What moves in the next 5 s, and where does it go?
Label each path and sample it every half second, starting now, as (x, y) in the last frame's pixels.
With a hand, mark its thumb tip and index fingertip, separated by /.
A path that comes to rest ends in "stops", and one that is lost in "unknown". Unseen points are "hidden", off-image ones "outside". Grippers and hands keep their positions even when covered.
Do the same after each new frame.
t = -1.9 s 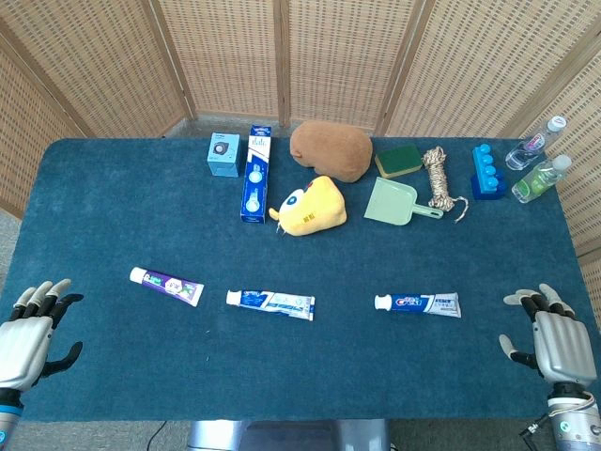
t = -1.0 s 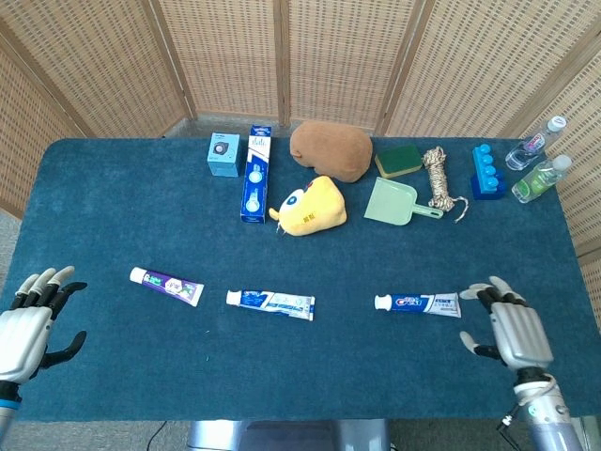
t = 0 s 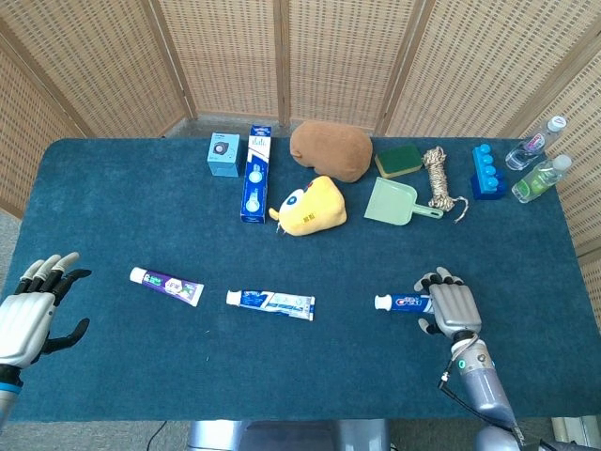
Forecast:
blue Crest toothpaste tube: (418, 303) (418, 303) (417, 304) (414, 306) (411, 305) (407, 303) (400, 303) (388, 314) (373, 322) (358, 326) (346, 327)
left robot hand: (87, 320)/(90, 272) (84, 320)/(86, 272) (81, 321)/(82, 272) (75, 322)/(76, 273) (68, 324)/(69, 275) (70, 325)/(70, 275) (94, 321)/(98, 272) (141, 310)/(151, 265) (208, 302)/(226, 261) (265, 307)/(284, 275) (282, 309)/(300, 279)
right robot hand: (421, 320)/(416, 288) (427, 320)/(423, 294) (427, 316)/(425, 292) (424, 317)/(424, 297) (424, 321)/(420, 298) (424, 321)/(417, 298) (423, 321)/(411, 300) (418, 332)/(400, 306) (405, 340)/(386, 315) (388, 342)/(369, 319) (376, 344)/(357, 320)

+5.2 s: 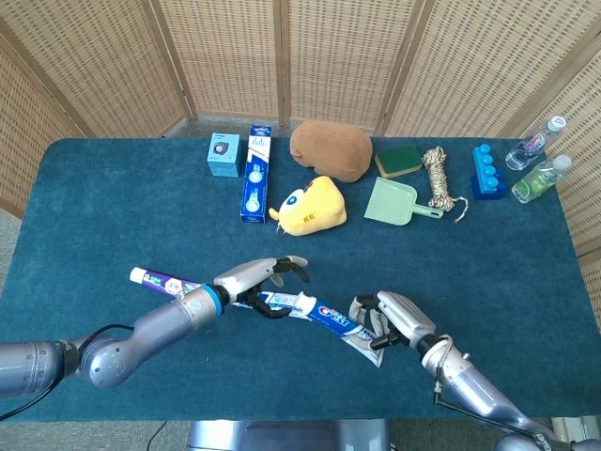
blue Crest toothpaste tube: (341, 327) (335, 330) (335, 328) (336, 327) (337, 325) (338, 326) (340, 324) (341, 321) (349, 315) stops
left robot hand: (289, 310)/(307, 280) (296, 311)/(313, 285) (297, 309)/(313, 288) (296, 307)/(309, 291) (295, 306)/(307, 292) (296, 307)/(307, 293) (295, 307)/(306, 294) (288, 307)/(304, 292) (288, 303)/(297, 294) (285, 296)/(302, 271) (291, 296)/(309, 270)
right robot hand: (372, 345)/(352, 320) (367, 347)/(347, 321) (367, 346)/(347, 321) (367, 344)/(348, 320) (368, 342)/(349, 319) (369, 343)/(350, 319) (371, 340)/(352, 318) (372, 335)/(355, 314) (377, 331)/(362, 309) stops

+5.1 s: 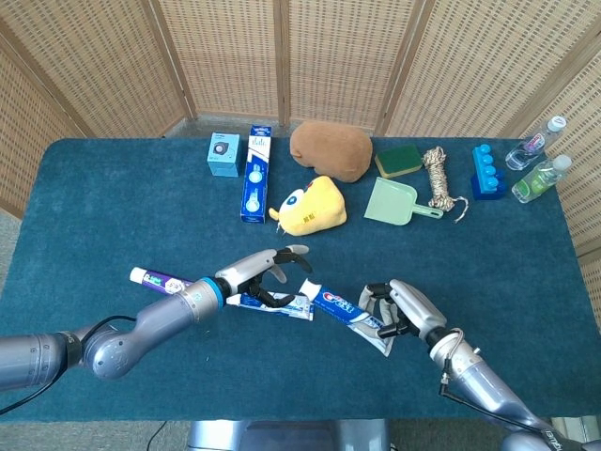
blue Crest toothpaste tube: (347, 315) (346, 317) (346, 317) (349, 314) (362, 301) (369, 291) (371, 287) (378, 292) (385, 301) (384, 301) (380, 298)
left robot hand: (293, 297)/(311, 272) (296, 297)/(310, 280) (297, 295)/(308, 283) (295, 291)/(305, 280) (288, 291)/(296, 282) (276, 279)/(285, 261) (259, 257)/(274, 224) (139, 290)/(148, 252) (54, 340)/(56, 300) (43, 354)/(43, 315) (52, 351)/(52, 314)
right robot hand: (379, 333)/(362, 309) (377, 335)/(359, 310) (377, 335)/(360, 311) (381, 330)/(363, 307) (387, 319)/(374, 294) (391, 310)/(381, 286) (393, 306)/(384, 282) (402, 313)/(392, 287) (409, 320)/(398, 296) (408, 319)/(396, 297) (407, 317)/(393, 285)

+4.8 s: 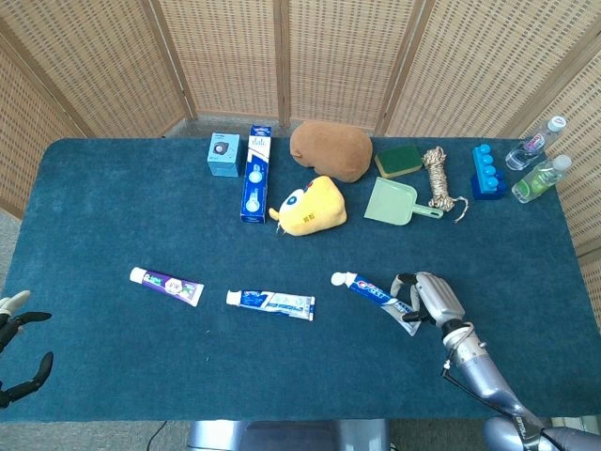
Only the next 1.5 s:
left robot hand: (50, 353)/(50, 316) (56, 349)/(55, 312) (62, 348)/(63, 309) (66, 344)/(64, 303)
right robot hand: (404, 318)/(393, 295) (412, 315)/(395, 271) (441, 309)/(435, 266) (485, 318)/(488, 283)

